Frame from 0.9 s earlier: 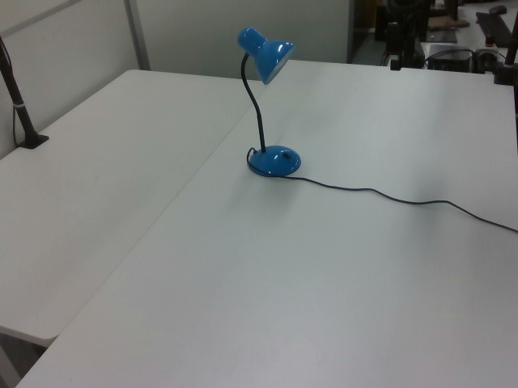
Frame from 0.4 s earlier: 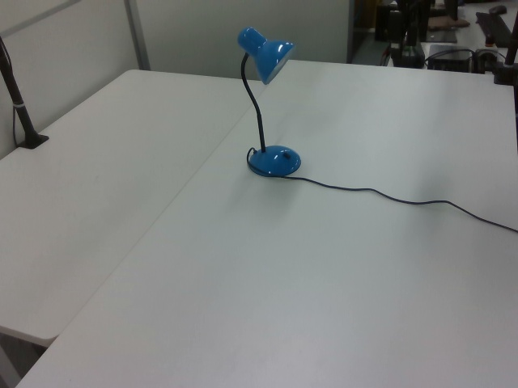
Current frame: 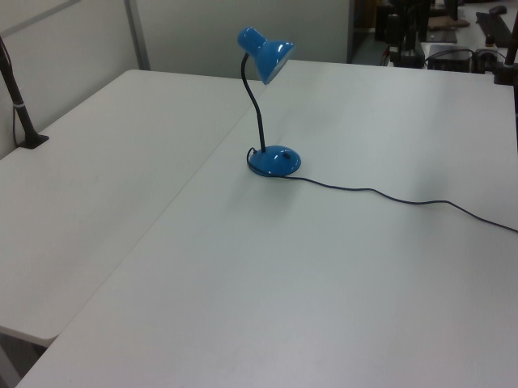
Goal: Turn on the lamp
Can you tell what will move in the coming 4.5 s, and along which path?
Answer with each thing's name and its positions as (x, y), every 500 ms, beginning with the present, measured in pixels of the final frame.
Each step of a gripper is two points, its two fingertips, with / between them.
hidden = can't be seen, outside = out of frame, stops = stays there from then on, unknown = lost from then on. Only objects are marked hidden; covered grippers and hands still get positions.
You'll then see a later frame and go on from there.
gripper: (410, 49)/(396, 61) (397, 56)/(392, 62) (351, 89)/(351, 89) (313, 122)/(313, 122) (298, 135)/(297, 135) (292, 147)/(292, 148) (284, 153)/(284, 153) (282, 151)/(282, 151) (311, 137)/(310, 137) (376, 86)/(370, 91)

